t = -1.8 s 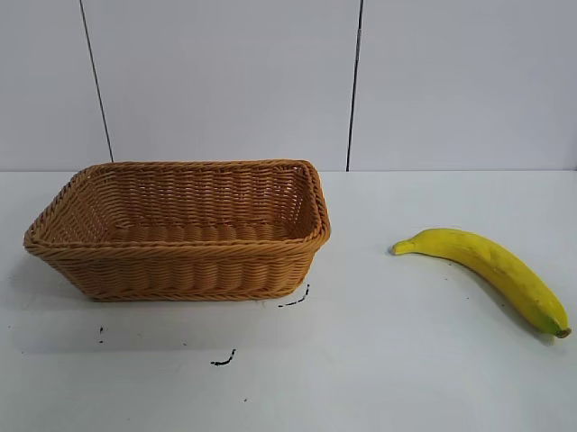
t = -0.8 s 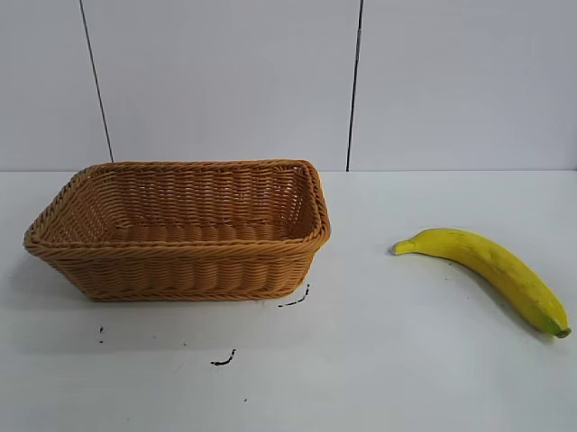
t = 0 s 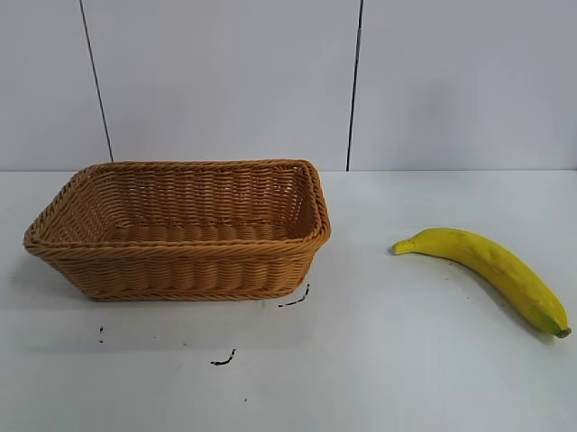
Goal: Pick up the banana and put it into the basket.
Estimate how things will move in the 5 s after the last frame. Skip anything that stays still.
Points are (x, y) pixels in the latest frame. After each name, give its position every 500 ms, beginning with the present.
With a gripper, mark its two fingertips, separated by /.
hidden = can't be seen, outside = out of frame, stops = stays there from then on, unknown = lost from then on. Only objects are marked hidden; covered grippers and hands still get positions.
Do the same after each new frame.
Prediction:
yellow banana: (494, 268) (494, 268) (494, 268) (494, 268) (494, 268) (493, 267) (490, 266) (491, 232) (499, 138) (438, 83) (286, 67)
black robot gripper: outside outside (475, 165)/(561, 149) (467, 194)/(551, 186) (458, 250)/(539, 243) (463, 275)/(531, 266) (473, 276)/(523, 268) (483, 244)/(522, 236) (491, 152)/(534, 143) (431, 100)/(472, 87) (287, 90)/(316, 73)

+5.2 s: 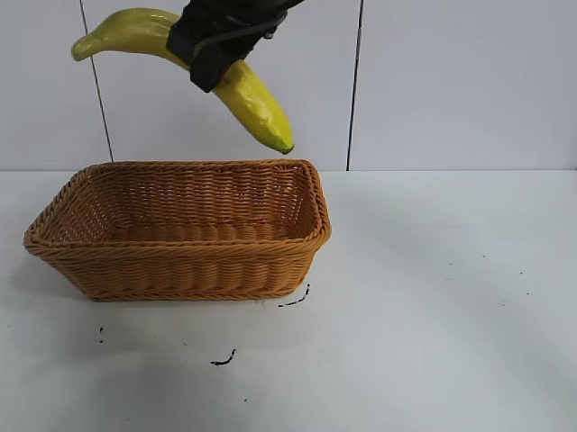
yellow banana: (197, 64) (185, 161) (193, 203) (195, 231) (185, 234) (179, 235) stops
black robot gripper: (204, 91)/(225, 72) (175, 177)/(199, 170) (183, 206)/(192, 192) (213, 190)/(221, 170) (268, 135)/(324, 124) (346, 103)/(428, 99) (451, 99)/(536, 101) (531, 170)/(569, 172) outside outside outside

